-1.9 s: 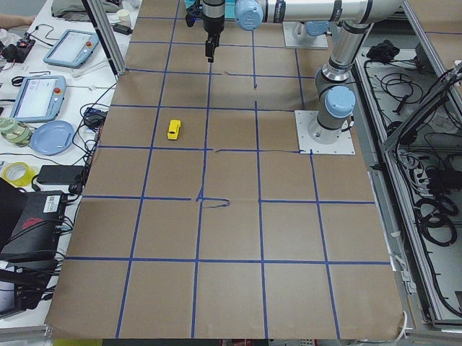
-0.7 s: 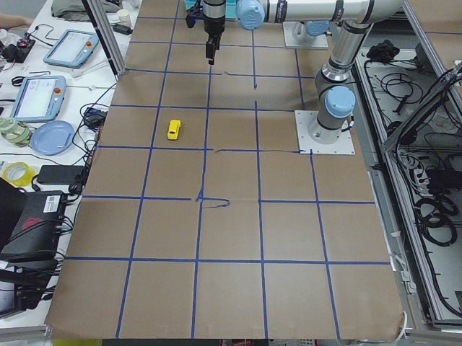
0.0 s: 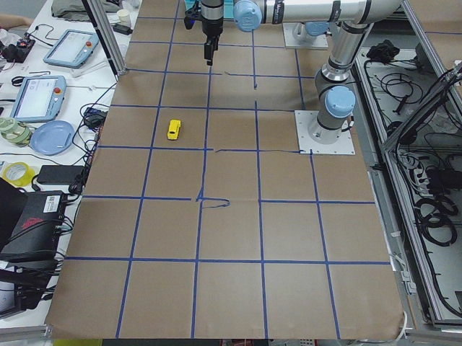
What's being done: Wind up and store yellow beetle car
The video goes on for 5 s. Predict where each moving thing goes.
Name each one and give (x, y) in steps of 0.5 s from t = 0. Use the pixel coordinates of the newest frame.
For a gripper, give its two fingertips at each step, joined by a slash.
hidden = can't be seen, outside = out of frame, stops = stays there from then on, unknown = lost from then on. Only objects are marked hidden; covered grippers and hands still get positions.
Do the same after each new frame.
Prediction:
robot's left gripper: (210, 66)/(215, 52) (211, 67)/(215, 53) (210, 67)/(214, 53) (209, 75)/(201, 61) (203, 92)/(186, 82) (194, 104)/(175, 99) (180, 113)/(161, 108) (181, 121)/(163, 117) (185, 124)/(167, 123) stops

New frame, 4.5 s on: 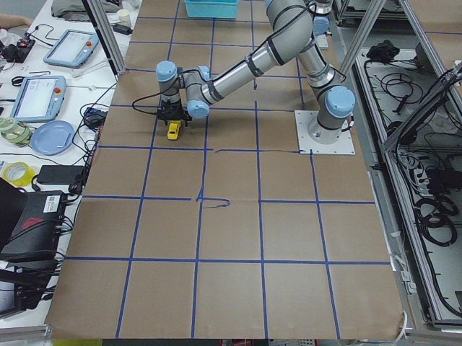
yellow toy beetle car: (174, 130) (172, 127) (169, 124) (167, 120) (168, 119) (169, 118) (171, 120) (171, 123) (172, 127) stops
robot's left gripper: (186, 126)/(168, 125) (186, 126)/(169, 126) (180, 125)/(170, 125) (174, 117)/(164, 117) (174, 109)/(164, 110) (176, 111)/(166, 111) (177, 113)/(168, 114) (178, 117)/(168, 118) (178, 122)/(168, 123) (179, 127)/(169, 127) (180, 131)/(170, 131)

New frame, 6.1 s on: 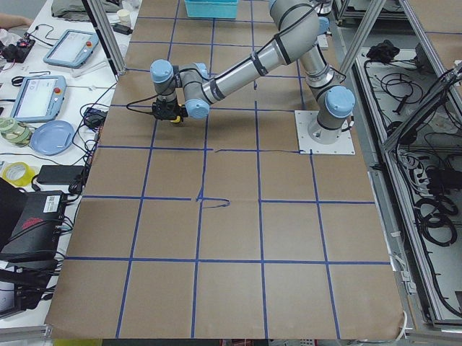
yellow toy beetle car: (175, 114) (178, 95) (181, 77) (183, 63) (183, 63) (183, 63) (183, 63) (183, 63) (183, 63) (182, 49) (181, 32)
robot's left gripper: (182, 119)/(163, 118) (185, 105)/(169, 95) (193, 89)/(185, 76) (197, 73)/(194, 62) (200, 71)/(199, 59) (209, 68)/(209, 54) (215, 66)/(214, 51) (217, 71)/(217, 58) (218, 73)/(217, 59) (218, 70)/(218, 56) (218, 69)/(218, 55)
robot's right gripper: outside outside outside outside outside (204, 21)/(199, 12) (197, 45)/(185, 37) (190, 55)/(174, 52) (188, 61)/(174, 60) (185, 62)/(177, 62) (182, 48)/(174, 47)

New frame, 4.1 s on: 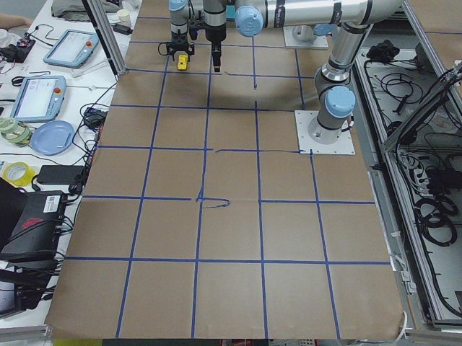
yellow toy beetle car: (183, 63) (182, 45) (181, 27) hidden hidden hidden hidden hidden hidden hidden hidden
robot's right gripper: (188, 61)/(174, 61) (185, 61)/(177, 61) (182, 40)/(174, 39) (187, 2)/(180, 1) outside outside (214, 3)/(208, 2) (217, 3)/(206, 2) outside outside outside

